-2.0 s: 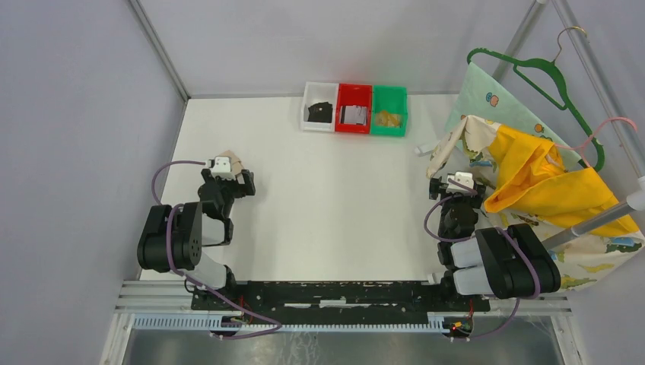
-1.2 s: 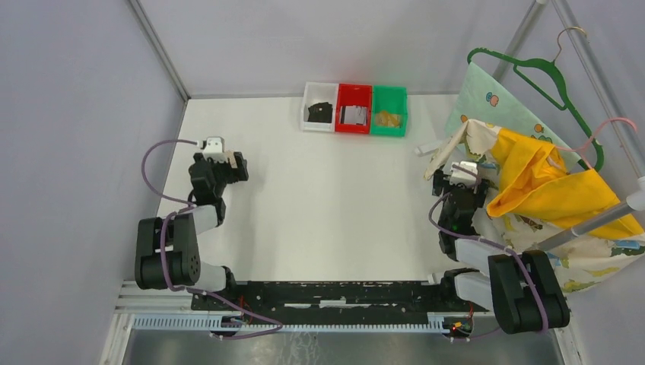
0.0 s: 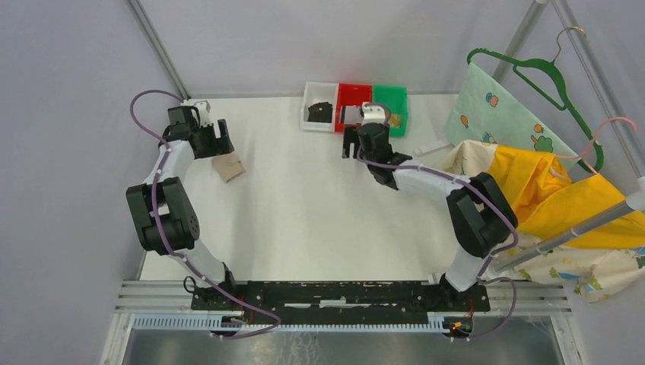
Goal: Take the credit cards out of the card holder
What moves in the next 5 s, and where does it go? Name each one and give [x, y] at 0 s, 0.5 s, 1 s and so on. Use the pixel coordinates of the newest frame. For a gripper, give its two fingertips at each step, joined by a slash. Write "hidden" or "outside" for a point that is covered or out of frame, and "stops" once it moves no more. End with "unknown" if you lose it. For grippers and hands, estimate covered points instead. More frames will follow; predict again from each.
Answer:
beige card holder: [229, 166] [229, 166] [229, 166] [236, 175] [249, 193] [256, 206] [257, 209] [257, 209] [257, 209] [267, 215] [270, 216]
white bin with black items: [319, 107] [319, 107] [319, 109] [311, 129] [302, 153] [307, 158] stops
red bin with grey cards: [354, 109] [354, 109] [353, 110] [346, 127] [339, 151] [345, 160] stops
green bin with gold items: [389, 111] [389, 111] [389, 112] [383, 126] [377, 151] [384, 162] stops
robot's left gripper: [209, 153]/[232, 149] [210, 156]/[232, 151] [211, 156]/[229, 152] [227, 157]/[236, 156] [256, 185]/[262, 187] [264, 184]/[274, 188] [223, 190]/[243, 189] [236, 206]/[252, 201] [246, 202]/[257, 198] [261, 203]/[264, 202] [268, 202]/[272, 202]
robot's right gripper: [348, 144]/[373, 143] [361, 112]/[382, 112] [365, 114]/[374, 114] [362, 130]/[368, 130] [358, 158]/[365, 159] [357, 167]/[376, 169] [312, 192]/[338, 186] [282, 211]/[299, 204] [273, 221]/[285, 216] stops

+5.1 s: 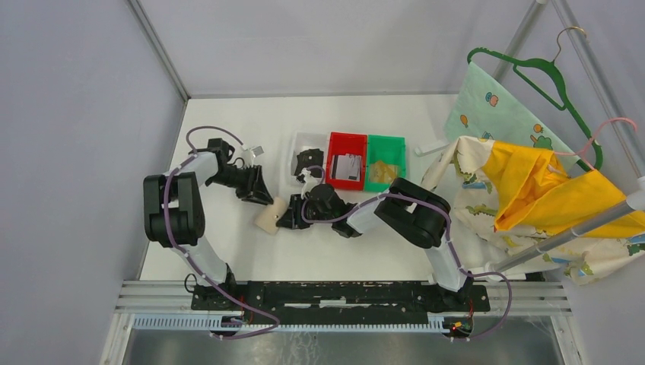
beige card holder: [271, 216] [278, 218] [283, 208] [290, 187] [293, 185] [297, 170] [301, 155] [297, 155] [288, 154] stops
robot's left gripper: [269, 203]/[273, 202] [275, 209]/[278, 209] [280, 198]/[280, 198] [285, 173]/[285, 173] [288, 173]/[288, 173] [282, 170]/[294, 175] [289, 178]/[297, 180] [292, 179]/[293, 179] [284, 175]/[286, 177] [283, 173]/[285, 175] [285, 166]/[294, 174]
robot's right gripper: [279, 222]/[284, 221] [285, 222]/[289, 222] [291, 218]/[305, 217] [304, 191]/[309, 189] [297, 179]/[297, 179] [302, 171]/[302, 170] [303, 152]/[303, 151] [298, 152]/[301, 147] [294, 153]/[296, 152] [292, 152]/[293, 152] [301, 151]/[301, 150]

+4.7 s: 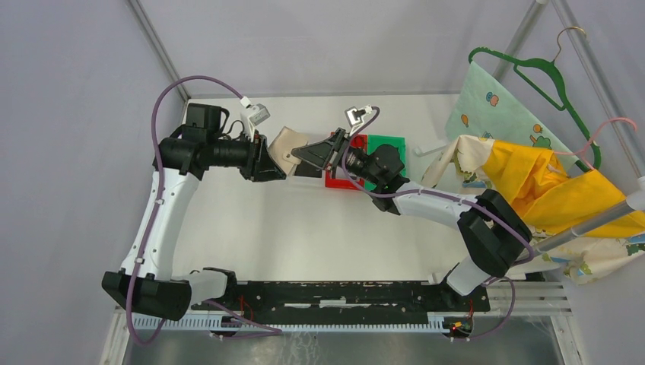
robot's right gripper: [292, 151]/[293, 151] [303, 148]/[302, 146] [298, 143]/[296, 138] [297, 144]/[296, 143] [299, 152]/[297, 149] [303, 152]/[320, 139] [292, 172]/[305, 156] [290, 171]/[303, 155] [294, 165]/[296, 163] [305, 161]/[307, 159] [330, 147]/[358, 145]

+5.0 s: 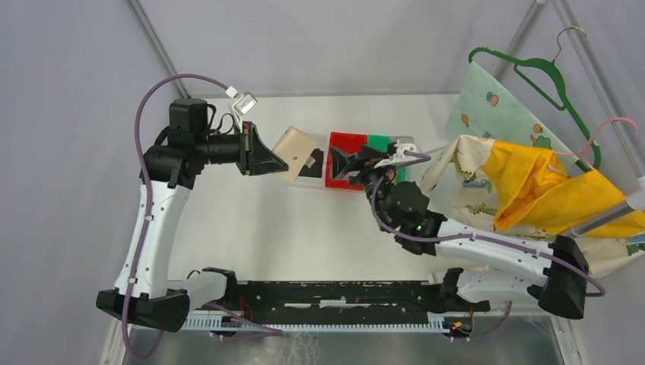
robot's left gripper: [287, 165]/[288, 166] [282, 156]/[284, 157] [279, 157]/[281, 159] [279, 159]/[280, 161] [282, 163]/[283, 165] [283, 165]/[284, 167] [284, 167]/[285, 169] [283, 168]/[284, 170] [283, 168]/[284, 170] [283, 172]/[283, 174] [281, 164]/[285, 179]
robot's right gripper: [331, 147]/[359, 144] [302, 155]/[327, 148] [301, 157]/[317, 154] [306, 153]/[317, 152] [306, 149]/[313, 148] [307, 153]/[307, 153] [309, 156]/[309, 156] [307, 163]/[307, 163] [311, 162]/[312, 160] [299, 161]/[301, 156] [302, 173]/[302, 173]

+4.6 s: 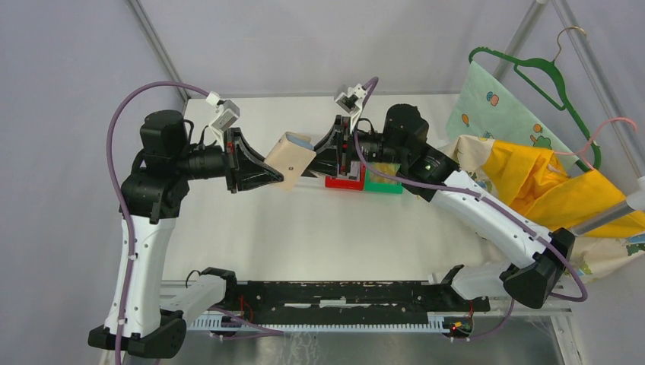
beige card holder: [289, 159] [293, 166] [298, 173] [297, 184] [291, 199] [286, 213] [285, 220] [283, 227] [281, 228] [276, 235] [281, 230]
robot's left gripper: [283, 172]/[283, 175] [276, 155]/[287, 177] [273, 165]/[287, 188] [275, 182]/[283, 209] [266, 172]/[269, 200] [280, 182]/[282, 211] [278, 192]/[279, 230] [280, 192]/[280, 229] [282, 198]/[276, 236] [280, 187]/[280, 223] [280, 196]/[277, 235]
robot's right gripper: [299, 165]/[301, 160] [302, 174]/[302, 174] [304, 170]/[304, 170] [298, 173]/[298, 173] [310, 186]/[310, 186] [284, 207]/[284, 207] [269, 216]/[269, 216] [272, 231]/[272, 231] [276, 220]/[276, 220] [269, 231]/[269, 231] [277, 221]/[277, 221]

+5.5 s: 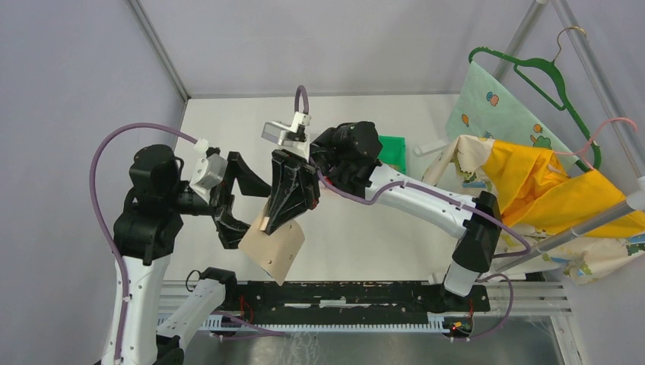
beige card holder: [272, 244] [269, 238] [261, 237] [280, 233] [285, 199] [288, 171] [288, 172] [288, 172] [287, 172] [287, 172] [288, 159]
robot's left gripper: [282, 195]/[276, 232] [279, 207]/[270, 249] [280, 204]/[270, 246] [276, 220]/[275, 223] [281, 195]/[281, 195] [285, 174]/[285, 174] [285, 175]/[285, 175] [285, 175]/[285, 175] [285, 175]/[285, 175] [285, 176]/[285, 176] [282, 163]/[284, 186]
robot's right gripper: [264, 230]/[264, 230] [267, 224]/[267, 224] [250, 230]/[250, 230] [274, 223]/[266, 218] [310, 175]/[298, 145] [331, 213]/[326, 178] [320, 206]/[313, 182] [315, 207]/[308, 186] [311, 199]/[308, 189] [300, 192]/[299, 184] [296, 180]/[295, 176]

